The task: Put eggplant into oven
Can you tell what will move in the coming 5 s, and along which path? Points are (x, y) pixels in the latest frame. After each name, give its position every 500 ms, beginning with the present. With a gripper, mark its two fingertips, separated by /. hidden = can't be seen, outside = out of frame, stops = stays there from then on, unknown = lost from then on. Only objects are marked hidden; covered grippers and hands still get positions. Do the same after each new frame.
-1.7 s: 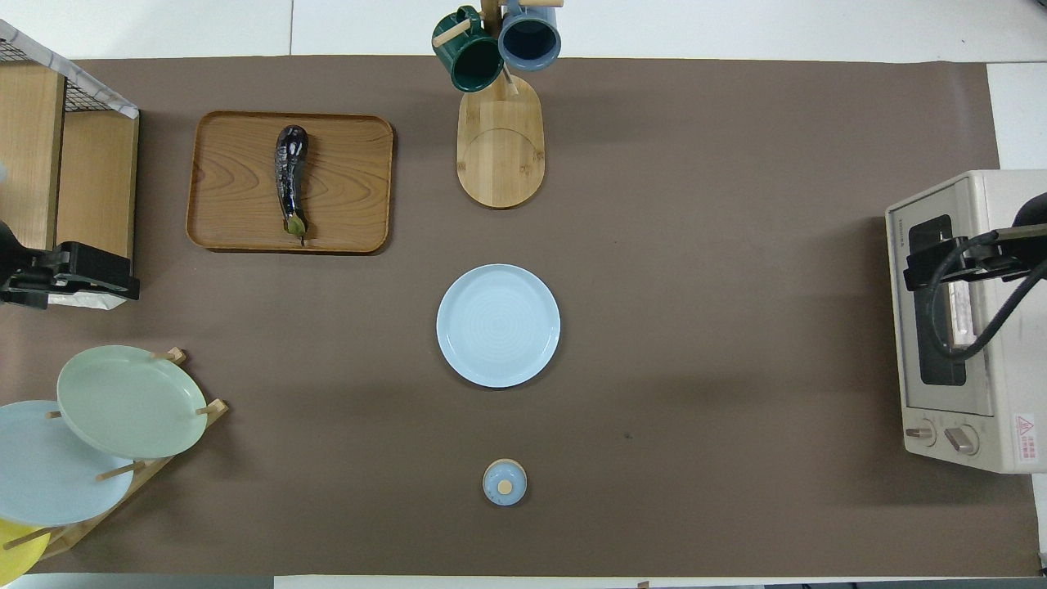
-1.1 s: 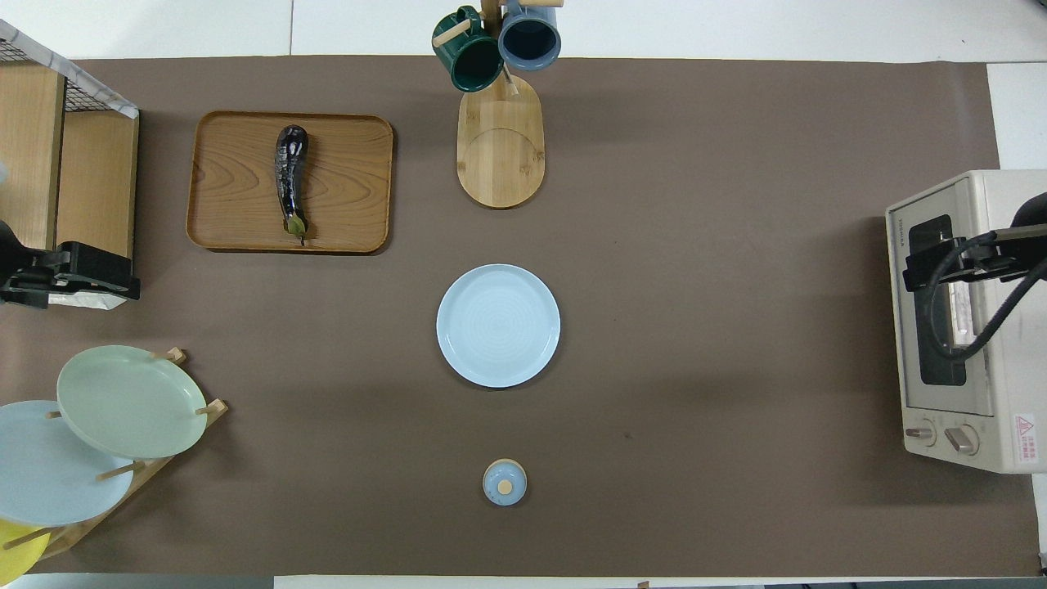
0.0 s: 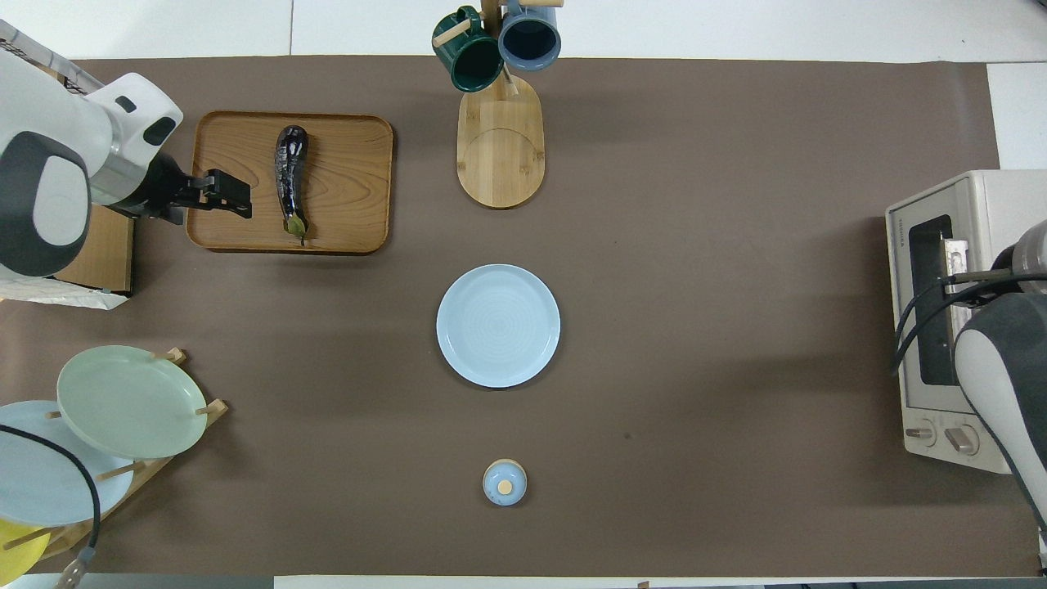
dark purple eggplant: (291, 183) (291, 183) (291, 183) (291, 183) (279, 181) (315, 215) (432, 285) (497, 328) (497, 339) (484, 338) (489, 334)
oven door with glass window: (937, 299) (937, 299) (918, 300) (895, 301) (862, 304) (851, 307) stops
robot's left gripper: (242, 207)/(179, 214) (302, 175)/(246, 179) (307, 176)/(253, 178) (311, 183)/(270, 184) (292, 178)/(275, 180) (290, 210)/(269, 216) (469, 287)/(448, 293) (507, 327)/(488, 332) (511, 333)/(491, 338) (454, 296)/(392, 311) (253, 278)/(181, 291)
robot's right gripper: (976, 298)/(975, 298) (974, 296)/(974, 296) (963, 299)/(962, 299) (878, 297)/(878, 297) (806, 292)/(806, 292) (789, 299)/(789, 299) (757, 305)/(756, 305) (760, 291)/(725, 290) (747, 285)/(683, 285) (722, 281)/(658, 283) (506, 329)/(439, 332)

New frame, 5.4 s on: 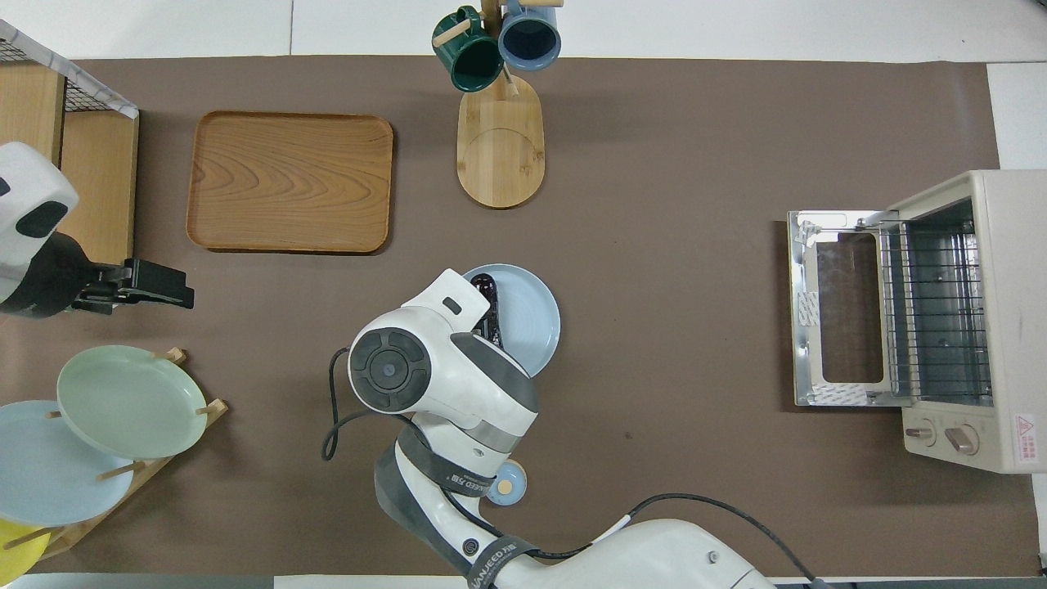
dark purple eggplant: (489, 334) (492, 332) (492, 335) (540, 314) hidden hidden hidden hidden hidden hidden hidden
light blue plate: (497, 326) (497, 326) (499, 329) (561, 307) (748, 285) hidden (937, 290) (935, 292) (931, 294) hidden (941, 299)
robot's left gripper: (183, 296)/(106, 303) (181, 302)/(101, 306) (162, 277)/(75, 278) (185, 277)/(103, 276) (179, 272)/(96, 271) (163, 270)/(79, 270) stops
robot's right gripper: (466, 327)/(408, 330) (459, 338)/(421, 341) (445, 339)/(441, 339) (496, 315)/(494, 315) (700, 294)/(698, 295) (832, 298)/(830, 298) (886, 304)/(884, 304) (880, 316)/(875, 317) (881, 315)/(869, 318) (837, 298)/(825, 301) (756, 308)/(756, 308)

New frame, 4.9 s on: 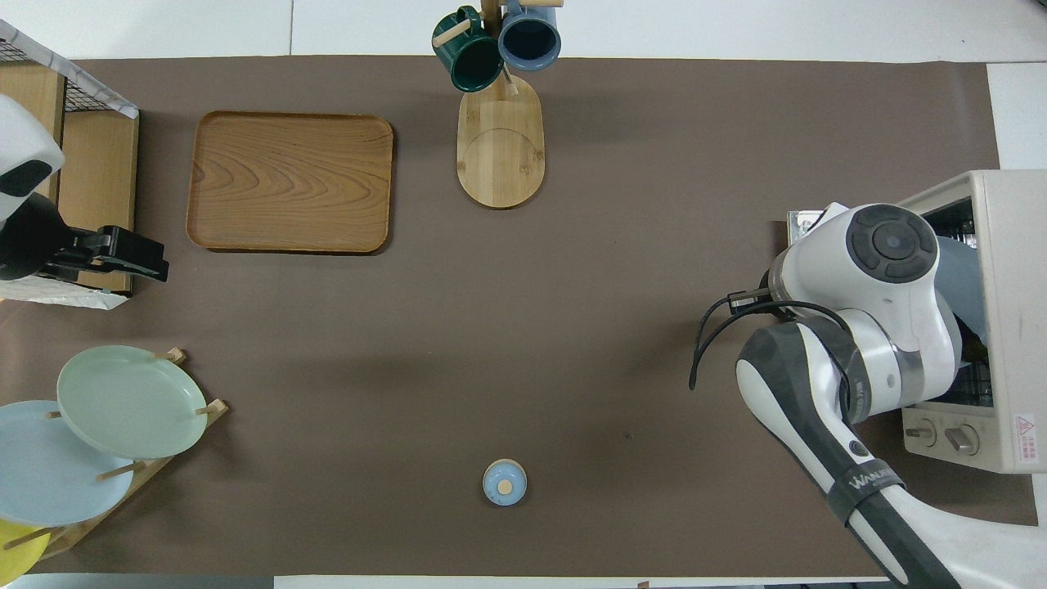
oven door with glass window: (847, 308) (847, 308) (847, 308) (850, 306) (903, 301) (931, 299) stops
robot's right gripper: (758, 306)/(758, 306) (766, 316)/(765, 316) (773, 317)/(772, 317) (786, 310)/(785, 310) (876, 281)/(875, 282) (956, 287)/(956, 288) (967, 309)/(964, 310) (980, 306)/(923, 319) (993, 278)/(907, 297) (982, 282)/(897, 299) (996, 275)/(910, 291)

